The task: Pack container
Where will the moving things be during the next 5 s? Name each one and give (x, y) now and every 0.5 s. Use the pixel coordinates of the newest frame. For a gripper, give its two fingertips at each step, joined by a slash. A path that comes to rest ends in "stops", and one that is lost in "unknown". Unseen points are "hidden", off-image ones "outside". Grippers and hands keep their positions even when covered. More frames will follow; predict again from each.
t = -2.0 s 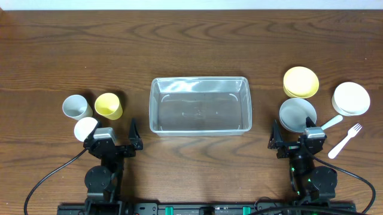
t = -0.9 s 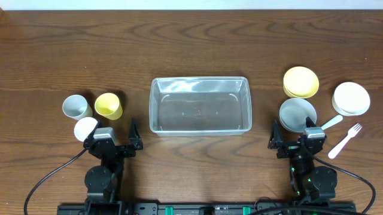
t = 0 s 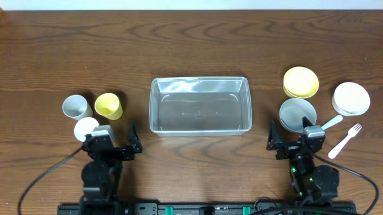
yellow cup: (109, 106) (109, 106) (109, 106) (109, 106) (109, 107) (110, 107) (110, 107) (110, 106) (109, 104) (121, 85) (173, 92)
robot's left gripper: (101, 127)/(132, 123) (88, 111)/(124, 104) (92, 93)/(126, 86) (100, 101)/(129, 93) (108, 111)/(134, 105) (117, 110)/(128, 108) (120, 107)/(123, 106) (121, 106)/(121, 106) (121, 106)/(121, 106) (136, 81)/(137, 81) (182, 95)/(182, 95)
robot's right gripper: (271, 121)/(302, 118) (275, 112)/(307, 110) (272, 112)/(304, 113) stops

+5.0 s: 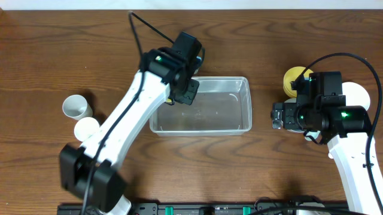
yellow cup: (173, 92) (169, 99) (164, 100) stops
robot's left gripper: (182, 95)/(182, 95) (177, 103)/(178, 103) (168, 99)/(179, 103) (164, 92)/(182, 98) (105, 78)/(134, 74) (81, 122)/(104, 106) (89, 135)/(110, 119) (92, 137)/(111, 123) (97, 134)/(106, 127) (100, 132)/(104, 129) (101, 131)/(102, 131)

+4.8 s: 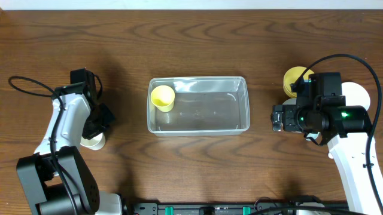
white cup: (92, 137) (92, 137) hidden hidden hidden (186, 99) stops
robot's left gripper: (101, 131)/(102, 131) (102, 131)/(102, 131) (120, 109)/(121, 109) (183, 101)/(183, 101) (198, 99)/(199, 99) (195, 101)/(195, 101) (193, 102)/(194, 102) (187, 97)/(198, 102) (182, 92)/(195, 99) (144, 68)/(171, 76) (59, 90)/(89, 76)

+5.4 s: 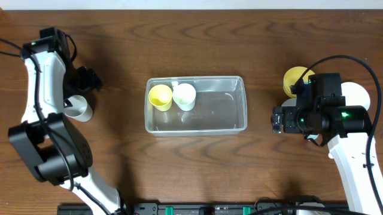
grey cup: (77, 108) (77, 108) (80, 110) (90, 102) (100, 95) (139, 101) (163, 113) (161, 118) stops
robot's left gripper: (73, 105)/(97, 90) (84, 111)/(101, 101) (89, 109)/(96, 105) (93, 108)/(93, 108) (98, 93)/(99, 93) (164, 100)/(165, 100) (171, 117)/(172, 117) (173, 121)/(173, 121) (164, 120)/(172, 122) (162, 119)/(172, 120) (127, 89)/(157, 91)

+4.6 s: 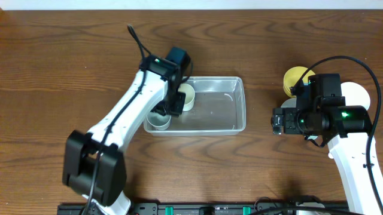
grey bowl: (298, 115) (298, 115) (298, 115) (298, 115) (298, 115) (298, 113) (297, 107) (297, 101) (297, 97) hidden (227, 95)
robot's left gripper: (161, 111)/(173, 113) (110, 89)/(142, 87) (78, 99)/(108, 87) stops
robot's right gripper: (272, 121)/(303, 122) (278, 102)/(311, 105) (283, 96)/(314, 103) (273, 108)/(301, 114) (270, 118)/(293, 122) (274, 117)/(288, 120) (280, 118)/(282, 118) (282, 116)/(282, 116) (254, 79)/(254, 79) (214, 89)/(214, 89) (211, 99)/(211, 99)

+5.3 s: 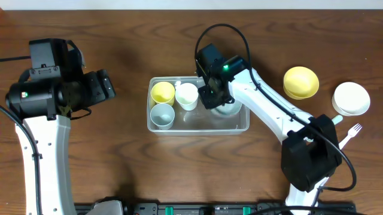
grey bowl: (225, 101) (217, 106) (217, 106) (217, 106) (217, 106) (218, 106) (221, 105) stops
robot's right gripper: (207, 102)/(215, 98) (206, 102)/(216, 98) (212, 103)/(217, 102) (221, 101)/(223, 101) (224, 103)/(226, 103) (229, 101)/(231, 101) (232, 98)/(234, 97) (230, 100)/(235, 99) (260, 56)/(284, 54) (280, 71)/(305, 72) (276, 82)/(295, 82)

